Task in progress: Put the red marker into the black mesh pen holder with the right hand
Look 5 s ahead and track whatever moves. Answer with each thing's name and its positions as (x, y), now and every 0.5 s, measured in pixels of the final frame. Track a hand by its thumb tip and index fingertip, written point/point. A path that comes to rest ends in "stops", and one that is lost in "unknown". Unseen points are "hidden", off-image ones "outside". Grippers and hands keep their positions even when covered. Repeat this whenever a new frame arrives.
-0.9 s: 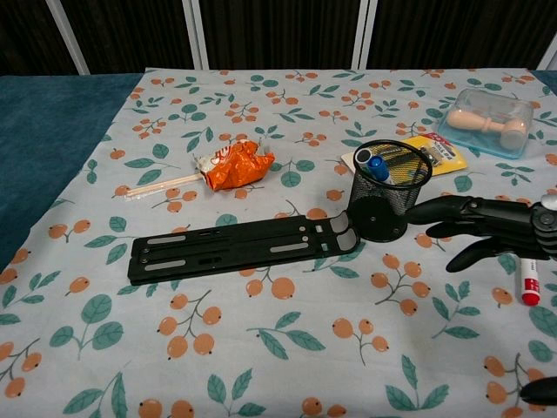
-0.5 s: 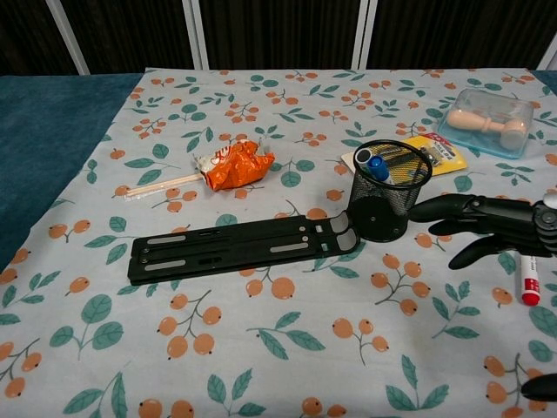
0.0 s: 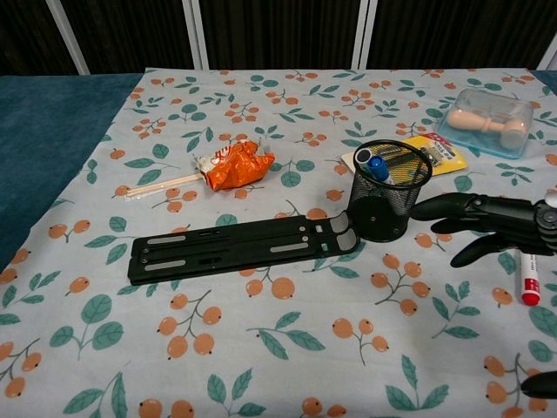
red and white marker: (528, 260) (528, 260) (528, 260) (528, 260) (529, 260) (530, 260) (532, 262) (540, 268) (542, 274) (529, 248) (494, 151)
right robot hand: (522, 387)/(452, 264) (525, 371)/(460, 253) (534, 325)/(478, 247) (532, 293)/(489, 246) (529, 284)/(496, 247) (542, 281)/(510, 248) (543, 288)/(517, 260) (539, 288)/(525, 269) (532, 293)/(524, 277) (515, 265)/(511, 248) (482, 157)/(489, 137)

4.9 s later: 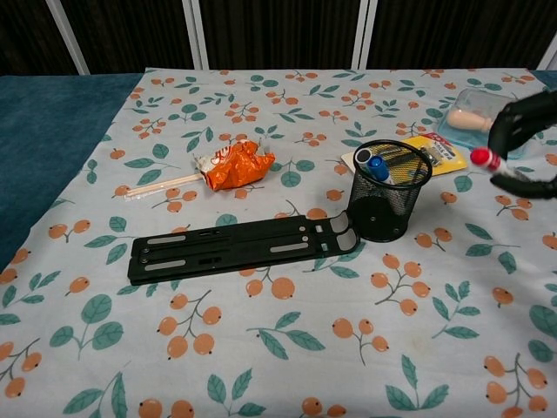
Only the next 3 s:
red and white marker: (503, 169) (458, 77) (414, 98) (393, 128) (392, 141) (394, 147) (395, 148)
black mesh pen holder: (386, 192) (386, 192) (386, 192) (386, 192) (391, 190) (400, 186) (404, 185)
right robot hand: (492, 179)/(496, 159) (444, 66)/(462, 47) (397, 85)/(414, 66) (376, 121)/(391, 102) (375, 135)/(391, 119) (384, 137)/(388, 106) (427, 150)/(433, 72)

